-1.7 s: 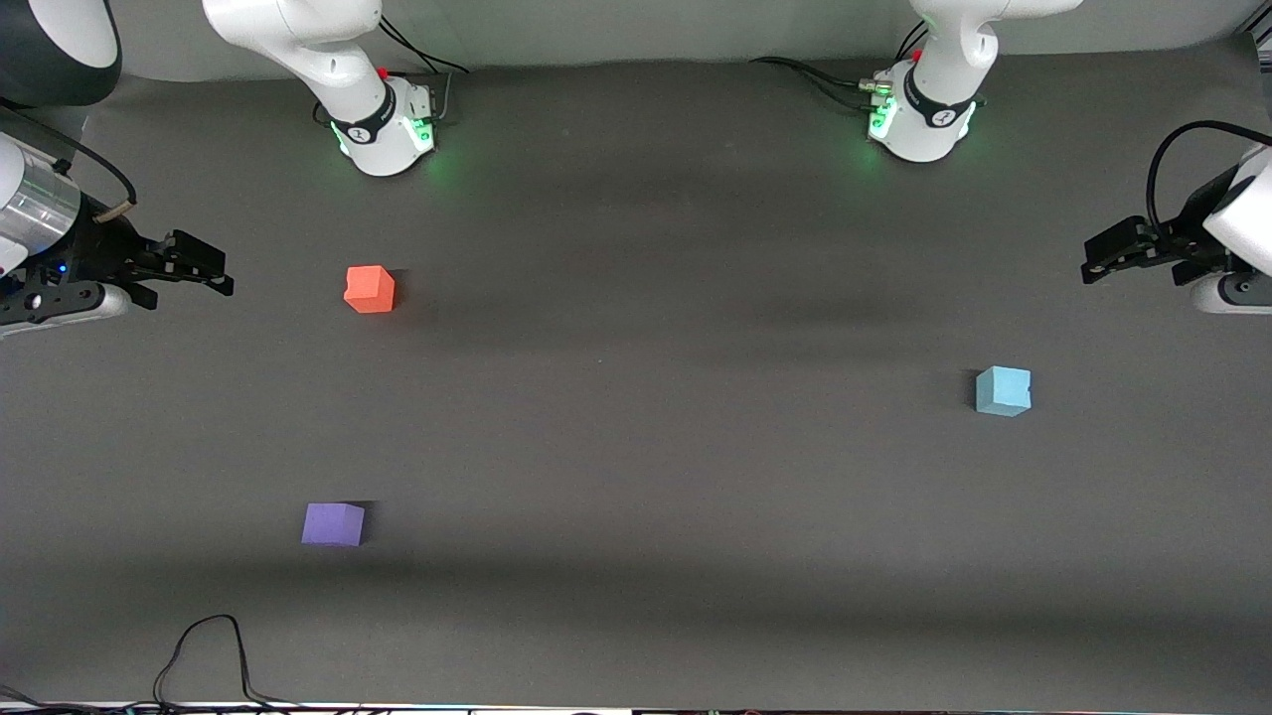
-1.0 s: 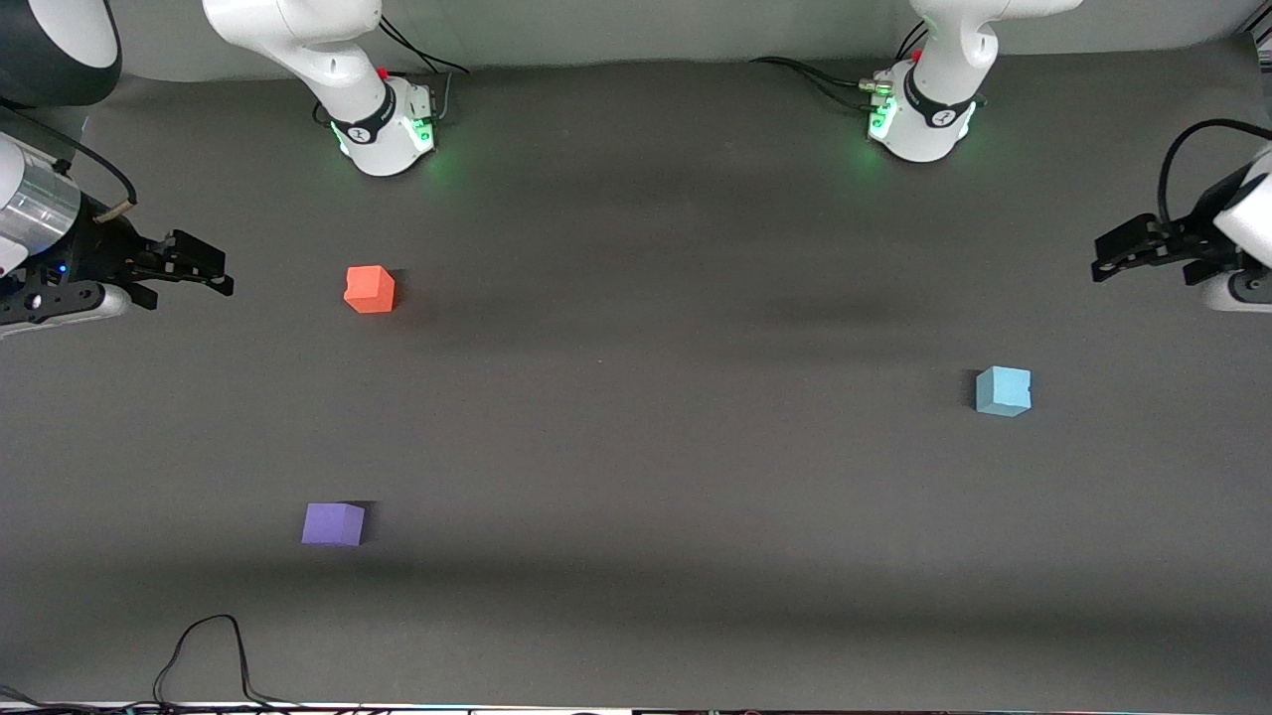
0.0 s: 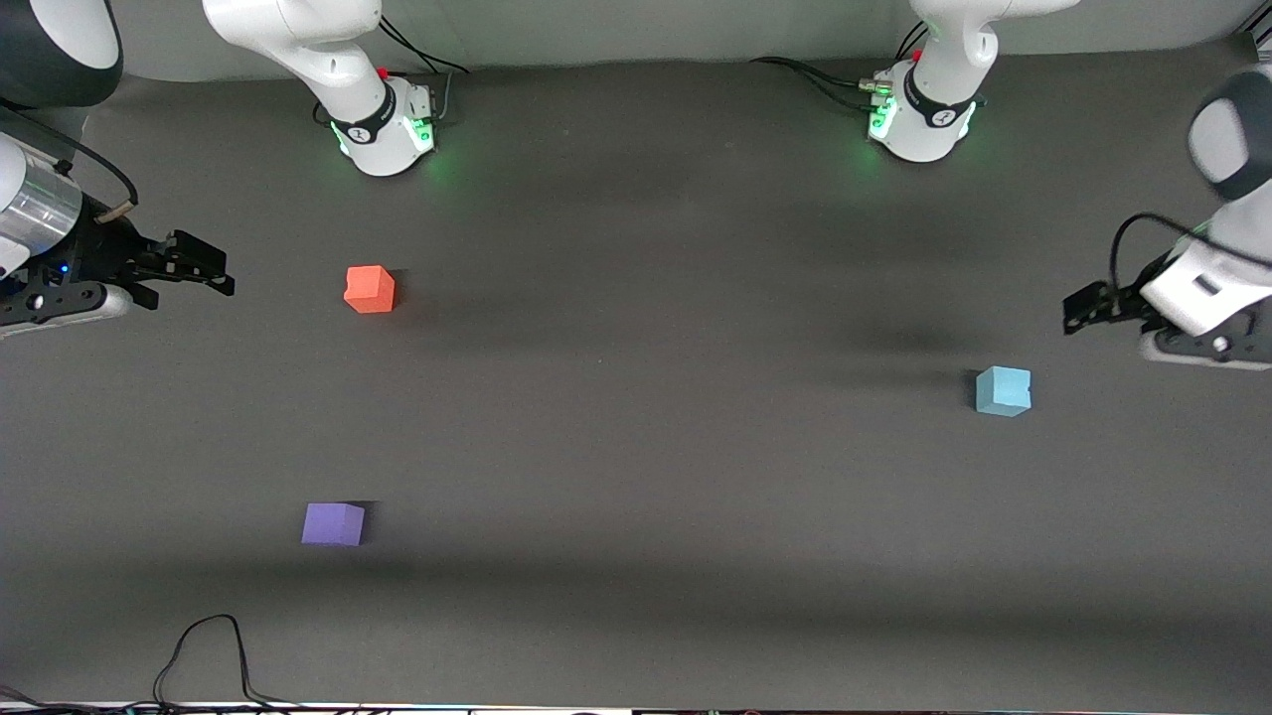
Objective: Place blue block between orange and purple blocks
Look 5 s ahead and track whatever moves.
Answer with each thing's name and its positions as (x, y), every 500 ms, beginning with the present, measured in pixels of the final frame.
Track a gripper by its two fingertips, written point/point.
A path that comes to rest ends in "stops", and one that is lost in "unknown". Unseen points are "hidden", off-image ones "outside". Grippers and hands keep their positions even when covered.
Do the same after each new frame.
light blue block: (1004, 391) (1004, 391) (1004, 391) (1005, 391) (1044, 390) (841, 370) (649, 352) (631, 357) (613, 361) stops
robot's left gripper: (1074, 325)/(1147, 330) (1020, 385)/(1082, 391) (980, 397)/(1035, 403) (984, 397)/(1017, 401) (1031, 398)/(1070, 402) (839, 379)/(879, 379) (628, 356)/(662, 352) (600, 369)/(630, 367) (588, 372)/(634, 369) (620, 393)/(678, 382) (826, 414)/(896, 399)
robot's right gripper: (160, 301)/(229, 289) (160, 301)/(229, 289) (160, 301)/(230, 289) (160, 301)/(229, 289) (156, 299)/(226, 287) (157, 299)/(227, 286) (158, 299)/(228, 286) (160, 298)/(229, 285) (164, 299)/(232, 286) (167, 298)/(236, 285) (284, 276)/(354, 258)

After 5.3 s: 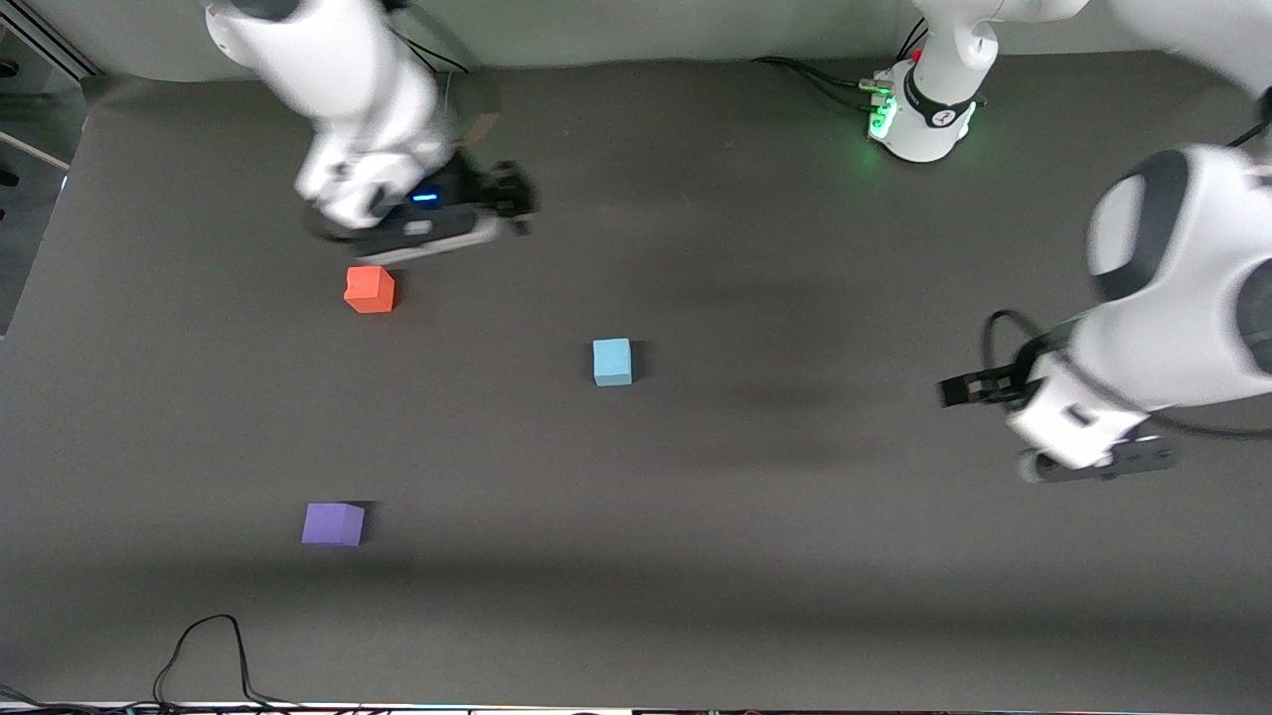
light blue block: (612, 362) (612, 362) (612, 362) (612, 362) (608, 359) (586, 345) (565, 331) (487, 324) (306, 330) (222, 332) (265, 367)
robot's left gripper: (958, 393)/(1035, 383) (1081, 325)/(1166, 322) (1102, 296)/(1189, 294) (1098, 283)/(1186, 282) (1099, 289)/(1187, 288) (1094, 276)/(1181, 280) stops
robot's right gripper: (454, 245)/(526, 229) (572, 278)/(639, 266) (576, 331)/(632, 319) (576, 350)/(626, 339) (581, 361)/(630, 351) (597, 370)/(625, 365) (577, 365)/(610, 362) (492, 309)/(533, 304) (308, 329)/(350, 324) (183, 332)/(222, 327) (251, 373)/(286, 369)

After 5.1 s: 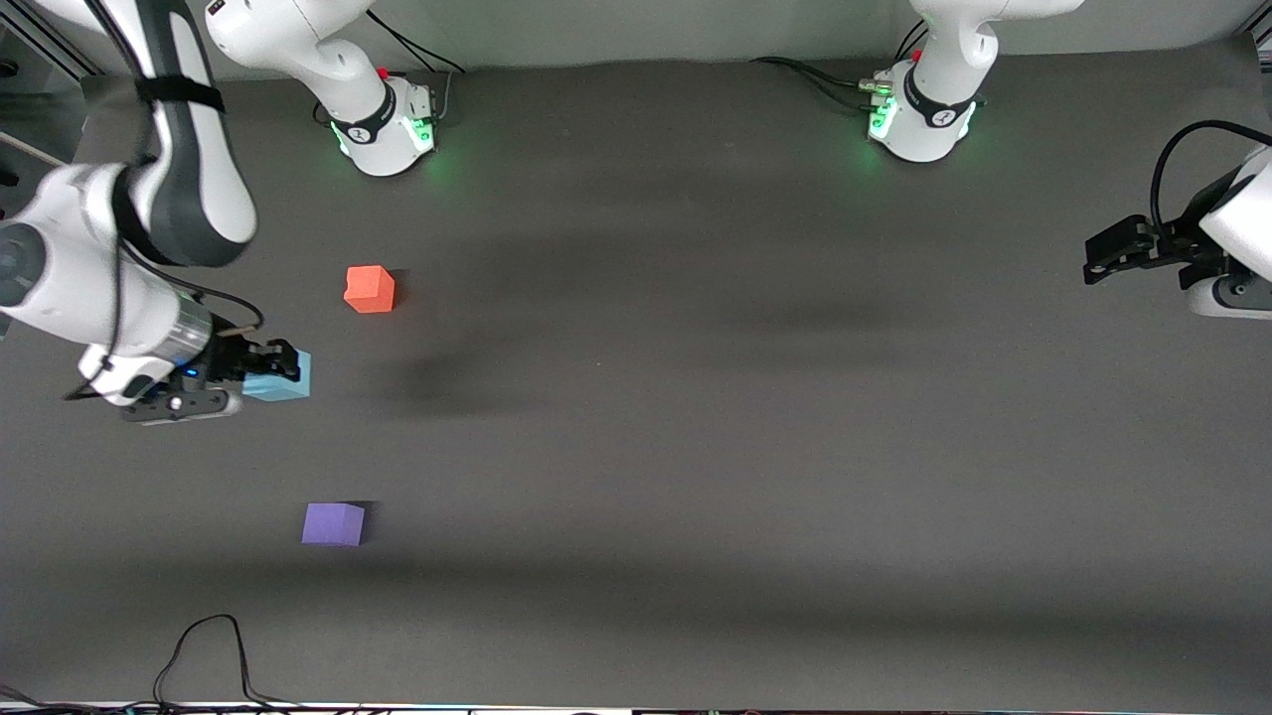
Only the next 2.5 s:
light blue block: (278, 375) (328, 404) (351, 419) stops
robot's right gripper: (262, 379)/(296, 375) (322, 408)/(352, 404) (334, 424)/(362, 420) (328, 425)/(377, 418) (287, 415)/(341, 400) (227, 365)/(292, 345)

